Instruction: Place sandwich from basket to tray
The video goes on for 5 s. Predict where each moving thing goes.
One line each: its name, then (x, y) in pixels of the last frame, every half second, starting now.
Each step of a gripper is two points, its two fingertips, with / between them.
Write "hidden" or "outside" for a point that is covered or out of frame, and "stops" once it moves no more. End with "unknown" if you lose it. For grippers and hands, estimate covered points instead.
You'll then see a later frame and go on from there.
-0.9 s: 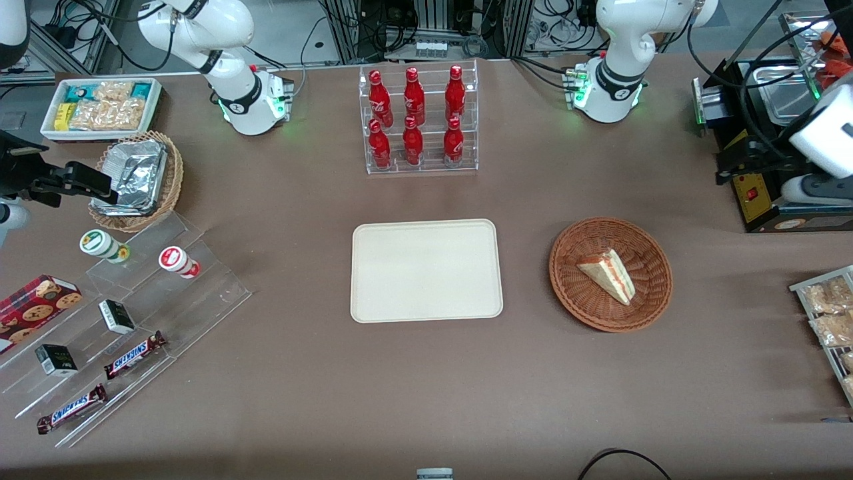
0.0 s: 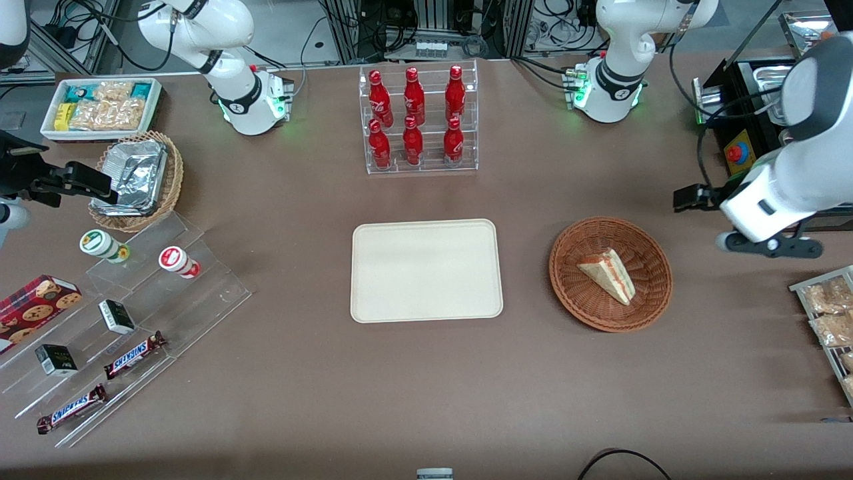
triangular sandwich: (609, 275) (609, 275) (609, 275) (609, 275) (609, 275) (609, 275) (609, 275) (613, 271) (586, 268) (536, 267) (481, 267)
gripper: (678, 208)/(729, 212) (633, 233)/(677, 232) (610, 254)/(647, 239) (608, 267)/(632, 242) (606, 273)/(625, 245) (601, 279)/(618, 251) (600, 275)/(612, 256) (608, 265)/(614, 257) (593, 257)/(597, 253) (527, 250)/(533, 247) (477, 249)/(483, 247)

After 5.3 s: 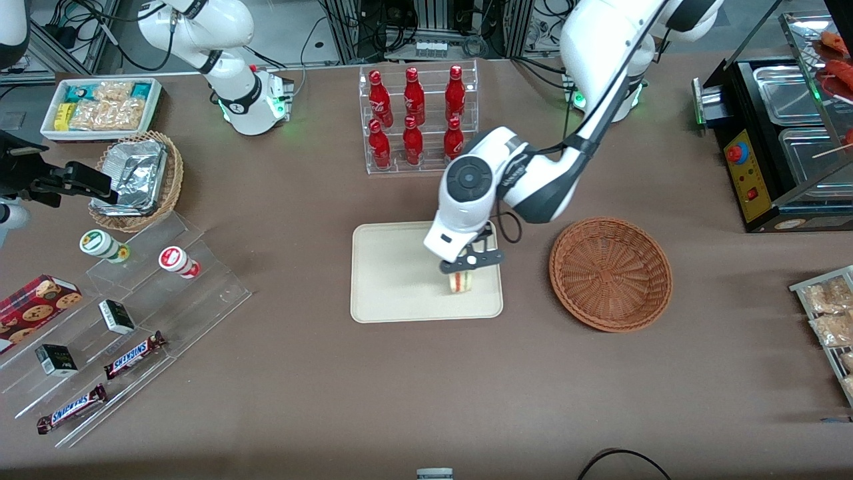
triangular sandwich: (458, 265) (440, 263) (434, 267) (423, 267) stops
gripper: (457, 247)/(463, 246) (438, 243)/(444, 242) (429, 250)/(435, 249) (421, 252)/(426, 251) (408, 257)/(432, 252) (399, 243)/(438, 236) (419, 248)/(461, 238) (480, 260)/(523, 252) (563, 251)/(609, 250) (630, 226)/(679, 229) (686, 197)/(739, 203)

